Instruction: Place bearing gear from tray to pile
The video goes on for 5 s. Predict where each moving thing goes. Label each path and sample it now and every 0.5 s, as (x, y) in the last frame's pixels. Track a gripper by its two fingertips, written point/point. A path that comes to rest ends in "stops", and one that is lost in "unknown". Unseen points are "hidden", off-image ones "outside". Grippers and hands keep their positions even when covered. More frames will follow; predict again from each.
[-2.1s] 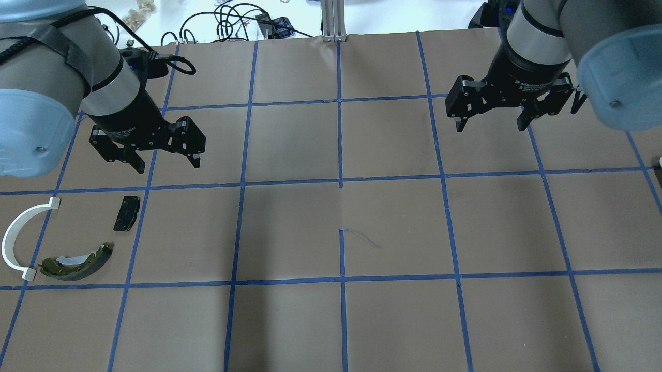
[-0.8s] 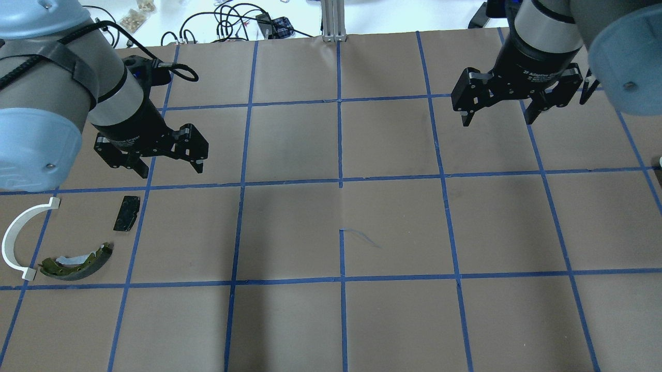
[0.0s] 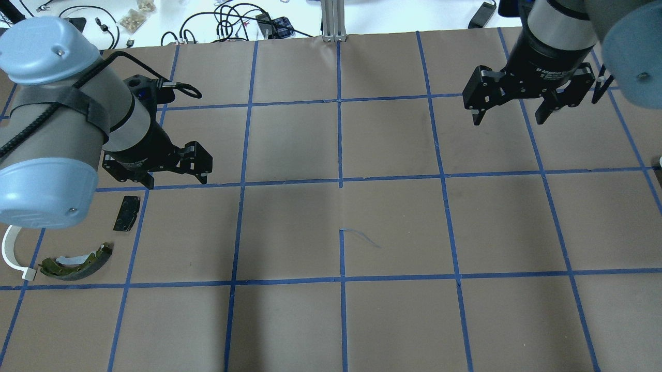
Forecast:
robot's right gripper: (481, 121)/(540, 119) (599, 118)/(653, 110) outside outside outside outside outside outside outside outside (556, 128)/(566, 125)

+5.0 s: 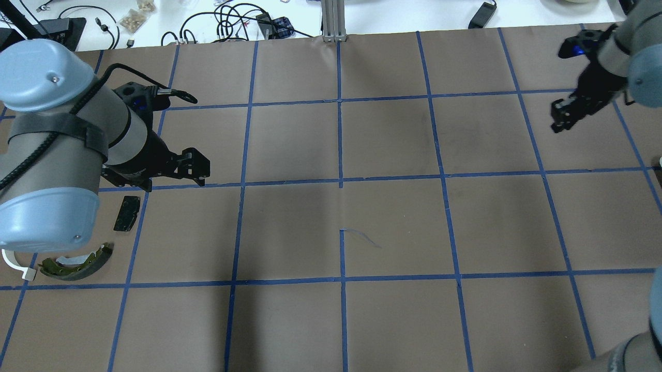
small black bearing gear: (556, 128) (425, 146) (354, 170) (331, 186) (324, 196) (322, 200) stops
robot's left gripper: (154, 187)/(202, 181) (138, 184)/(189, 178) (134, 171)/(186, 165) (140, 158)/(190, 154) (151, 157)/(199, 154) (177, 157)/(221, 150) (218, 154)/(259, 152) (271, 166)/(309, 170) (299, 179)/(333, 187) (306, 191)/(337, 199) (310, 196)/(332, 203)
robot's right gripper: (560, 128)/(569, 125) (421, 146)/(431, 146) (347, 175)/(357, 176) (333, 183)/(345, 184) (323, 180)/(355, 182) (353, 160)/(387, 160) (460, 125)/(495, 120) (598, 134)/(629, 121) outside outside outside

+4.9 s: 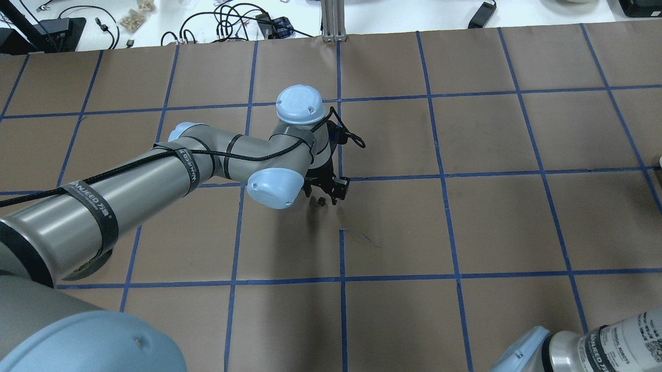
small black bearing gear: (322, 202) (321, 200) (311, 192) (229, 171) (148, 151) (84, 182) (90, 204) (96, 213) stops
small black bearing gear: hidden hidden hidden hidden hidden hidden hidden (625, 161) (506, 143) (388, 172) (346, 191)
robot's left gripper: (309, 194)/(335, 201) (313, 200)/(324, 203) (311, 190)/(316, 192) (259, 154)/(264, 156) (150, 143)/(156, 144) (85, 180)/(90, 180) (88, 205)/(93, 205) (94, 214)/(101, 214) (77, 206)/(106, 206) (76, 175)/(111, 175) (114, 148)/(150, 152)
robot's right gripper: outside outside outside outside outside outside outside (651, 164)/(655, 158) (509, 145)/(517, 141) (386, 171)/(396, 169) (342, 196)/(352, 195)

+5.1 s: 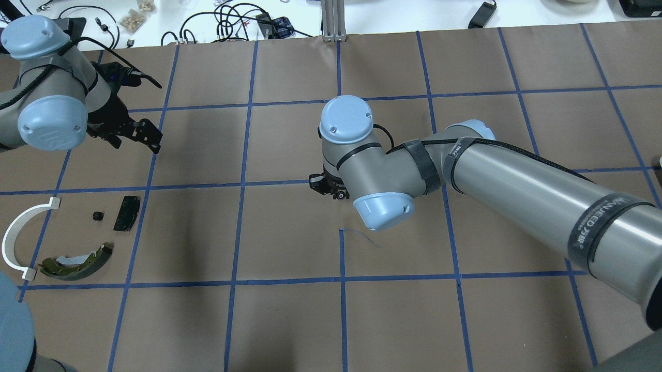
small black bearing gear: (339, 195) (338, 198) (338, 198) (338, 198) (338, 198) (338, 198) (338, 198) (338, 198) (296, 190) (213, 177) (131, 163)
robot's left gripper: (122, 146)/(158, 150) (155, 140)/(189, 145) (196, 144)/(232, 147) (247, 158)/(284, 159) (292, 176)/(329, 178) (312, 187)/(348, 190) (320, 194)/(350, 198) (328, 198)/(344, 200) (323, 188)/(333, 189) (242, 144)/(252, 145) (130, 139)/(140, 140)
robot's right gripper: (340, 197)/(351, 197) (325, 182)/(360, 180) (353, 131)/(399, 128) (438, 109)/(492, 107) (451, 106)/(509, 105) (450, 106)/(507, 105) (451, 106)/(509, 105) (452, 107)/(509, 106) (452, 109)/(509, 108) stops

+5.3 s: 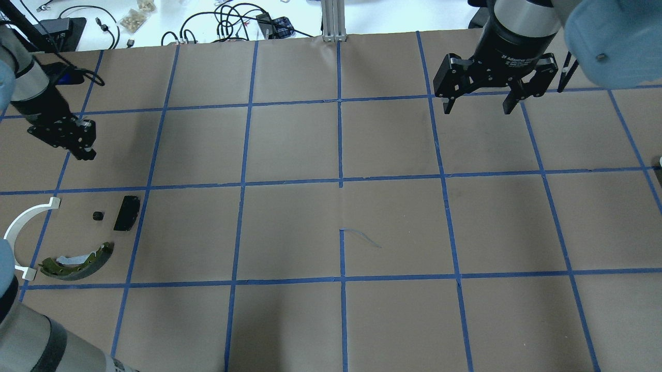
small black bearing gear: (87, 156) (71, 182) (80, 196) (83, 205) (83, 211) (85, 213) (89, 217) stops
robot's left gripper: (85, 157)/(95, 157) (64, 184)/(74, 183) (80, 199)/(89, 199) (78, 207)/(86, 207) (81, 213)/(90, 213) (82, 215)/(91, 215) (77, 214)/(93, 214) (66, 203)/(91, 203) (69, 159)/(101, 159) (91, 111)/(135, 113) (148, 109)/(198, 111)

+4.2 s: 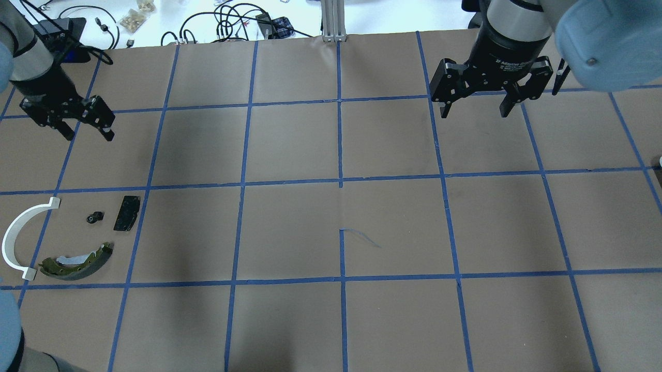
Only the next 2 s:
robot's left gripper: (74, 141)/(109, 142) (108, 106)/(156, 108) (157, 114)/(207, 116) (152, 123)/(200, 125) (139, 132)/(189, 133)

